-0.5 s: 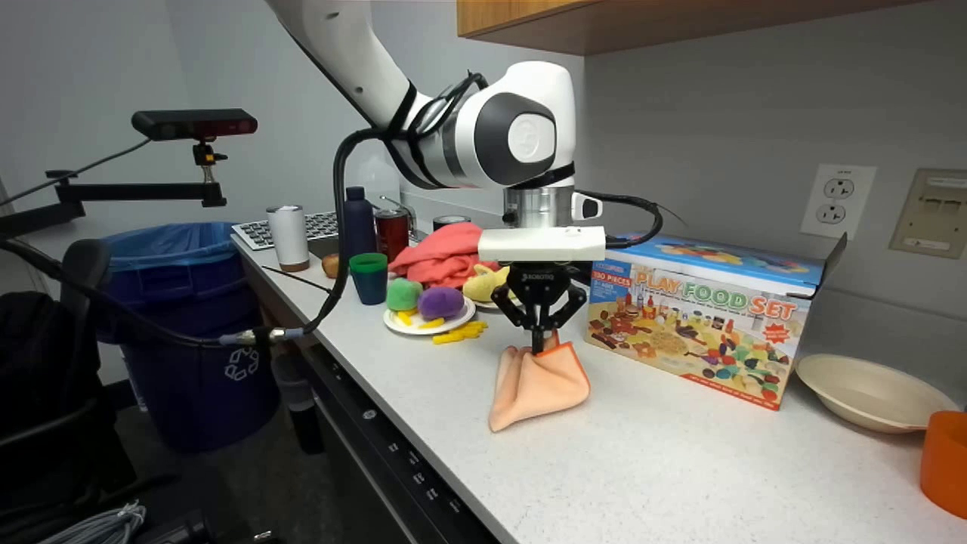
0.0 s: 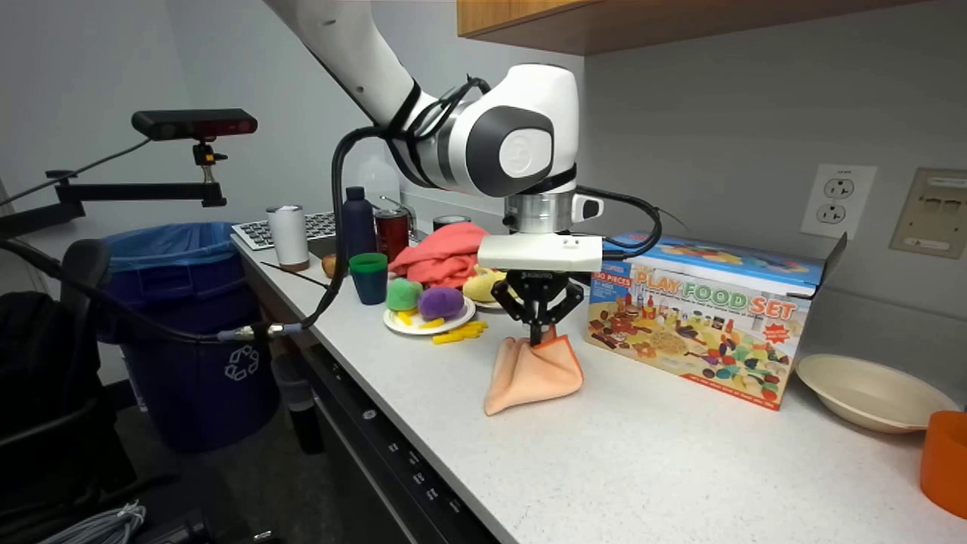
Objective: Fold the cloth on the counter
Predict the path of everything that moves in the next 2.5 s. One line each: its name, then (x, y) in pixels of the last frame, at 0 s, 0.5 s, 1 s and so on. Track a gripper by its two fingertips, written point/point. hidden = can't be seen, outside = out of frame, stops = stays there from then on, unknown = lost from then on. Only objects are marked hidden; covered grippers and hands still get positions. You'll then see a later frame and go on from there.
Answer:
gripper: (537, 344)/(536, 344) (554, 342)/(537, 342) (574, 335)/(524, 338) (574, 334)/(516, 336) (539, 297)/(484, 300) (537, 295)/(482, 299)

